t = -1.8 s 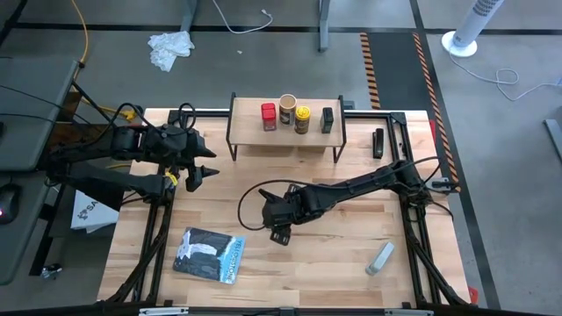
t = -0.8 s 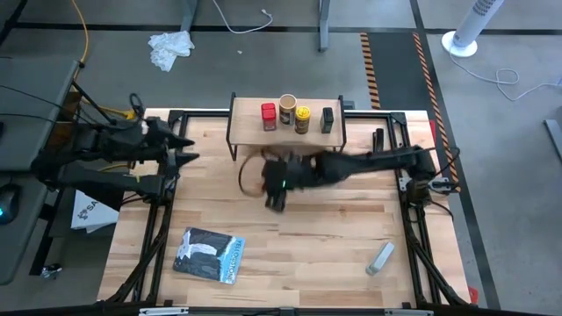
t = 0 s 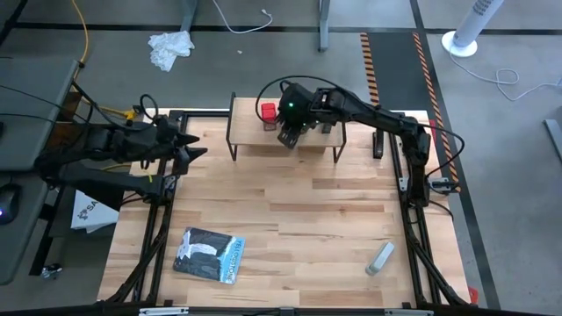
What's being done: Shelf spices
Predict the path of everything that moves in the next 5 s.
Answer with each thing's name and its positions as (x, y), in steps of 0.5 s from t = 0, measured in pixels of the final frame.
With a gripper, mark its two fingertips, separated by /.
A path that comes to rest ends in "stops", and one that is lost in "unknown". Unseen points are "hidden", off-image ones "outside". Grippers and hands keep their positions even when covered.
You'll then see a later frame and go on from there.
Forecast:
orange spice jar with black lid: hidden hidden (289, 134) hidden hidden hidden (264, 130) (258, 126) (258, 127) (251, 125) (250, 124)
robot's left gripper: (200, 139)/(207, 150) (204, 139)/(212, 150) (203, 137)/(211, 148) (206, 132)/(214, 144) (204, 131)/(212, 143) (203, 131)/(211, 143) (201, 126)/(210, 138) (200, 124)/(210, 136) stops
robot's right gripper: (284, 130)/(290, 121) (279, 129)/(286, 115) (282, 120)/(288, 106) (296, 135)/(296, 135) (277, 134)/(277, 134) (283, 140)/(283, 140) (270, 138)/(270, 138) (252, 136)/(252, 136) (266, 133)/(266, 133) (254, 130)/(254, 130) (246, 144)/(246, 144)

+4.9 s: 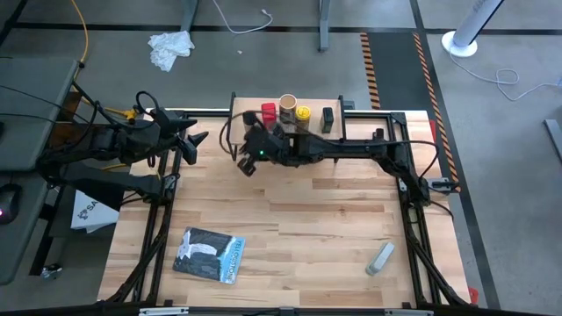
robot's left gripper: (197, 121)/(208, 132) (197, 121)/(208, 132) (197, 120)/(208, 132) (208, 117)/(214, 131) (217, 125)/(217, 137) (221, 160)/(221, 160) (233, 178)/(233, 178) (237, 178)/(237, 178) (234, 186)/(234, 186) (233, 189)/(233, 189) (226, 180)/(226, 180)
robot's right gripper: (247, 142)/(247, 142) (250, 127)/(250, 127) (239, 125)/(239, 125) (255, 110)/(255, 110) (278, 138)/(278, 138) (304, 176)/(304, 176) (301, 176)/(301, 176) (320, 177)/(320, 177) (328, 179)/(328, 179) (331, 180)/(331, 180) (340, 174)/(340, 174)

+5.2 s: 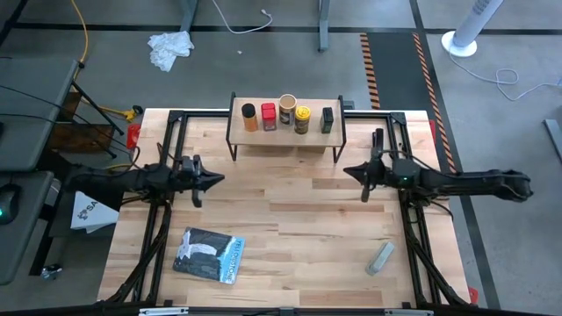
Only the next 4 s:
robot's right gripper: (342, 170)/(342, 170) (360, 159)/(360, 159) (357, 168)/(357, 168) (353, 183)/(353, 183) stops

